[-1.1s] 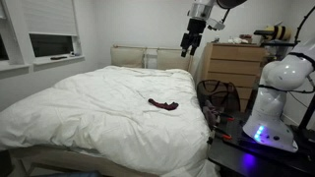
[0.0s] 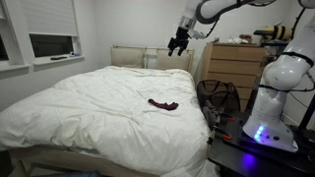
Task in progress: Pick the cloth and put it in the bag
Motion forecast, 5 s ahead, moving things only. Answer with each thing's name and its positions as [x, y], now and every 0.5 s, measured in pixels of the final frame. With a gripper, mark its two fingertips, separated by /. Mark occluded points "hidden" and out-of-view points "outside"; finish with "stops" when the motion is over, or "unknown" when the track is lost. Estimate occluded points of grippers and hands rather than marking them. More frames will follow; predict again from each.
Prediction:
dark red sock: [163, 105] [163, 105] [163, 105] [163, 105] [163, 105] [163, 105] [163, 105] [163, 105] [164, 104] [165, 101] [171, 90]
gripper: [178, 55]/[170, 55] [175, 65]/[168, 67] [174, 77]/[168, 79] [173, 84]/[167, 87] [171, 91]/[166, 95] [173, 99]/[168, 102] [174, 103]/[169, 106] [173, 106]/[169, 109] [171, 106]/[169, 108] [174, 103]/[174, 103] [176, 85]/[176, 85]

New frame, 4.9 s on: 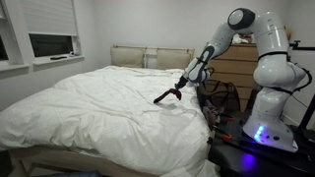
dark red sock: [168, 95] [179, 77] [194, 65] [210, 53] [210, 64] [213, 78] [218, 91] [211, 112] [210, 117] stops
gripper: [176, 91]/[176, 91] [183, 68]/[182, 68] [201, 46]/[200, 46] [212, 41]/[211, 41] [211, 54]/[211, 54] [214, 69]/[213, 69] [219, 82]/[219, 82] [221, 84]/[218, 85] [223, 83]/[214, 84] [221, 76]/[211, 77] [221, 69]/[211, 70]

